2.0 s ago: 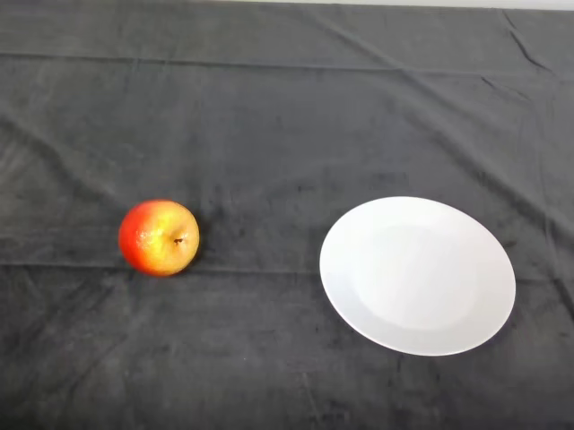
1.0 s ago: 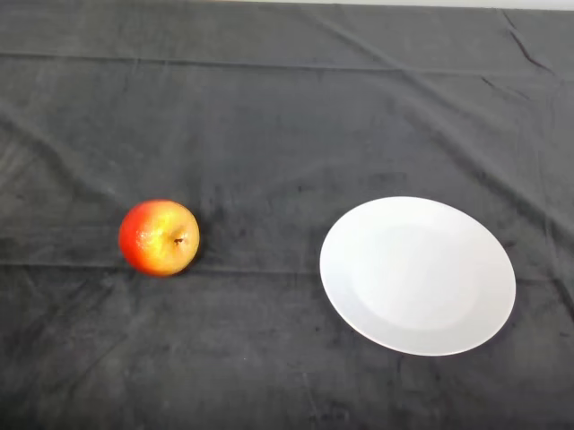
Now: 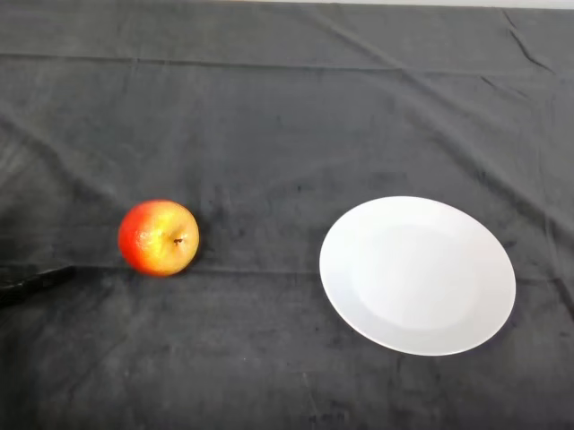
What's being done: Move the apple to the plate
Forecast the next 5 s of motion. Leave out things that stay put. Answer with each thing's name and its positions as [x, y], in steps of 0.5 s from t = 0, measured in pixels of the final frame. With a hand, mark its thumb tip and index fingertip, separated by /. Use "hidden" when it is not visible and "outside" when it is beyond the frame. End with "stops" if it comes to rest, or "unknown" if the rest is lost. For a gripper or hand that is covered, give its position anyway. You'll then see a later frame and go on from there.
red and yellow apple: [159, 237] [159, 237] [159, 237] [160, 237] [172, 237] [178, 219] [198, 179] [288, 186] [347, 197] [384, 252] [395, 256]
black robot hand: [74, 271]/[0, 166] [134, 289]/[22, 165] [170, 286]/[74, 152] [205, 299]/[138, 154] [209, 277]/[199, 190] [211, 261]/[208, 176] [229, 228]/[232, 137] [309, 239]/[327, 148] [352, 254]/[397, 170] [374, 309]/[439, 238] [375, 316]/[458, 208]

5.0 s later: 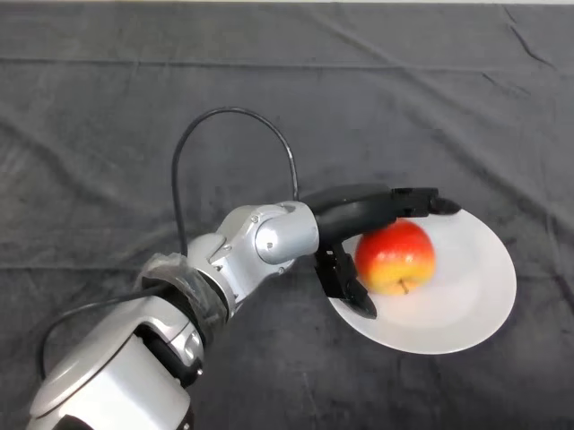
red and yellow apple: [395, 256] [400, 236] [407, 236] [413, 248] [427, 292] [413, 270] [415, 270] [422, 298] [434, 299] [423, 290] [417, 260]
black robot hand: [375, 316]/[458, 208] [358, 310]/[441, 177] [312, 263]/[360, 100] [263, 228]/[283, 51] [210, 252]/[187, 82] [142, 245]/[67, 83] [77, 231]/[0, 90] [18, 252]/[0, 125] outside outside outside

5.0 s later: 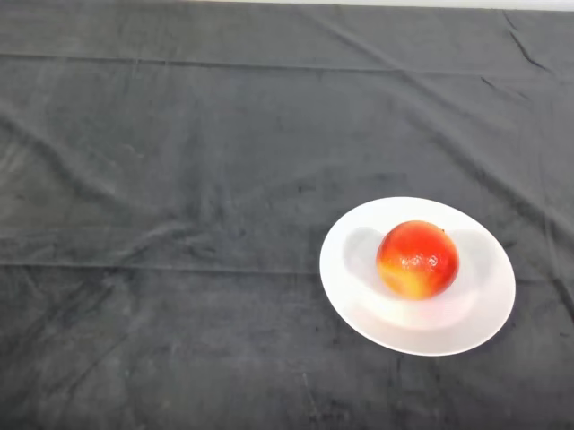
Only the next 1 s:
red and yellow apple: [417, 260] [421, 284] [433, 279]

